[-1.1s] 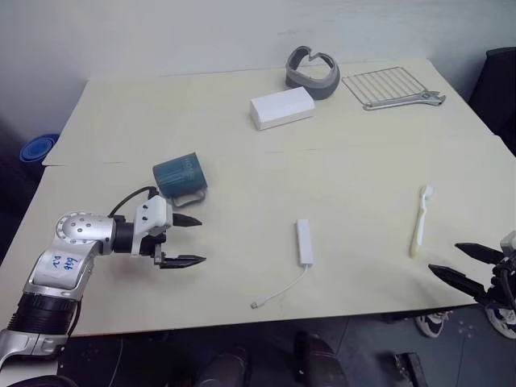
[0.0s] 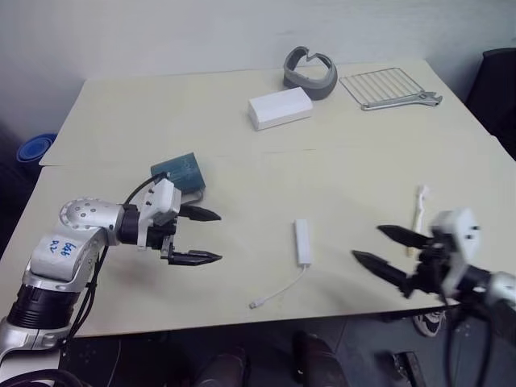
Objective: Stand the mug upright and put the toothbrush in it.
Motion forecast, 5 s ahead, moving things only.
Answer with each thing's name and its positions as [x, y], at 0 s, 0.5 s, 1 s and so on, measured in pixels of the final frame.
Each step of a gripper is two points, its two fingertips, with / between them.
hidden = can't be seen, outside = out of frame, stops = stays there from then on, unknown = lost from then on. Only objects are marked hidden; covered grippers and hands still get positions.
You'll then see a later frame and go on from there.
teal mug: [178, 178] [174, 179] [166, 181] [171, 180] [168, 181] [166, 181] [177, 178] [177, 175] [180, 172] [214, 162] [294, 168]
white toothbrush: [418, 221] [414, 219] [406, 216] [410, 219] [410, 217] [407, 216] [417, 221] hidden hidden [420, 222] [420, 223]
white USB hub with cable: [299, 252] [297, 252] [303, 249] [327, 239] [484, 202] [476, 226] hidden [486, 237] [486, 236] [491, 239] [491, 239]
left gripper: [222, 219]/[223, 257] [225, 215]/[223, 256] [233, 210]/[230, 251] [244, 210]/[240, 251] [259, 210]/[255, 251] [249, 203]/[245, 243] [192, 194]/[192, 228] [192, 188]/[193, 221] [193, 183]/[193, 202] [219, 173]/[226, 189] [297, 180]/[313, 193]
right gripper: [377, 227]/[352, 252] [306, 236]/[283, 246] [305, 235]/[291, 240] [329, 224]/[316, 230] [491, 185]/[472, 190] [461, 207]/[437, 217] [348, 206]/[337, 251] [338, 201]/[327, 244] [339, 200]/[325, 243] [368, 192]/[348, 230] [414, 198]/[385, 229]

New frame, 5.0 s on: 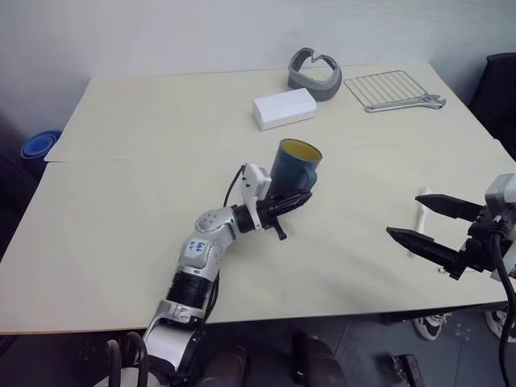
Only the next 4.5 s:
teal mug: [294, 168] [286, 182] [283, 182] [276, 182] [261, 182] [260, 182] [252, 181] [247, 181] [250, 181] [258, 181]
white toothbrush: [420, 223] [423, 223] [421, 223] [415, 220] [399, 213] [375, 186] [277, 89] [246, 124] [247, 154] [252, 155]
white USB hub with cable: [491, 239] hidden [492, 239] hidden [471, 226] [469, 225] [460, 221] [453, 216] [456, 217] [464, 222]
left gripper: [297, 180]/[313, 193] [281, 196]/[295, 219] [241, 216]/[252, 252] [218, 210]/[214, 257] [223, 205]/[218, 253] [218, 198]/[216, 244] [194, 172]/[202, 212] [191, 165]/[203, 203] [188, 165]/[199, 203] [181, 170]/[190, 209]
right gripper: [414, 198]/[385, 229] [410, 203]/[381, 231] [402, 204]/[373, 229] [421, 204]/[393, 209] [404, 201]/[390, 203] [377, 178]/[367, 180] [282, 78]/[270, 81] [250, 102]/[234, 104] [289, 138]/[271, 155] [350, 173]/[341, 210]

